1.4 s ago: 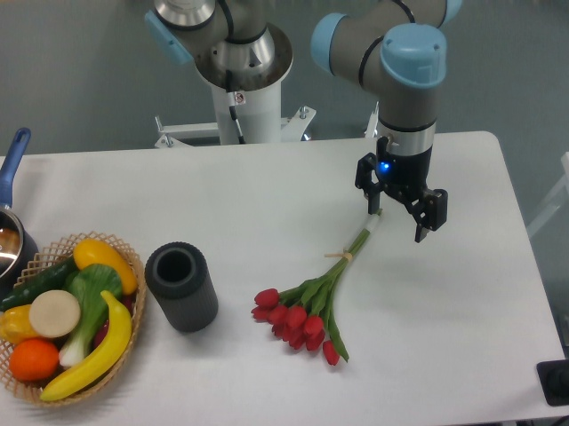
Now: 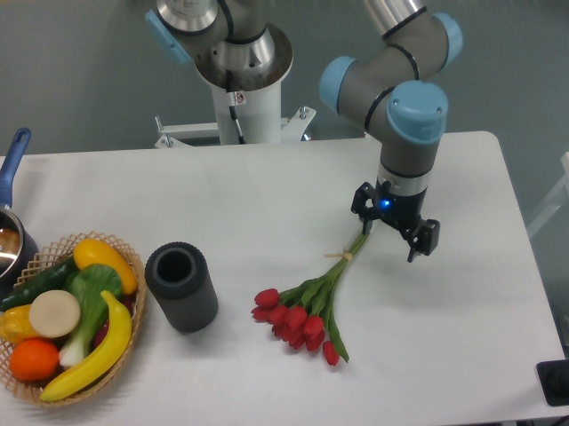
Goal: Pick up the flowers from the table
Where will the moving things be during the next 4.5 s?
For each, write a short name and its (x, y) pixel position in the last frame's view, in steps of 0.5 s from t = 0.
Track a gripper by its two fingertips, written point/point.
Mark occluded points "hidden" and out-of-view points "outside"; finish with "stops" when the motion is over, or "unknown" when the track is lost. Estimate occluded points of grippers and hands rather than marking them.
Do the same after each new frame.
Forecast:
gripper: (413, 257)/(370, 232) (377, 263)/(336, 239) (357, 282)/(317, 259) (351, 295)/(311, 272) (345, 296)/(306, 272) (341, 300)/(306, 279) (332, 296)/(312, 284) (331, 295)/(315, 285) (339, 291)/(323, 283) (332, 284)/(314, 275)

